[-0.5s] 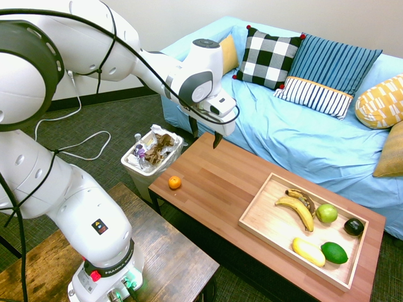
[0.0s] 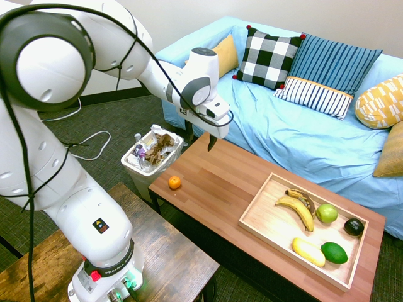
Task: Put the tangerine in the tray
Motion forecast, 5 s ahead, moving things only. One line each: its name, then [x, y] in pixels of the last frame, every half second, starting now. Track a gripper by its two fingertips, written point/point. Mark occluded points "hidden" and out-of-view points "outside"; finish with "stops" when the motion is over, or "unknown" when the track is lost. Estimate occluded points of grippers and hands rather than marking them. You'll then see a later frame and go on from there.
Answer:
orange tangerine: [174, 182] [174, 182] [174, 182] [174, 182] [174, 182] [174, 182] [182, 177] [194, 168] [225, 175] [259, 186] [273, 204]
gripper: [210, 149]/[193, 138] [194, 160]/[179, 151] [187, 176]/[173, 166] [186, 179]/[173, 169] [183, 181]/[171, 171] [180, 184]/[168, 174] [178, 185]/[170, 178] [195, 170]/[190, 165] [234, 170]/[230, 164] [260, 190]/[256, 183] [273, 208]/[271, 200]

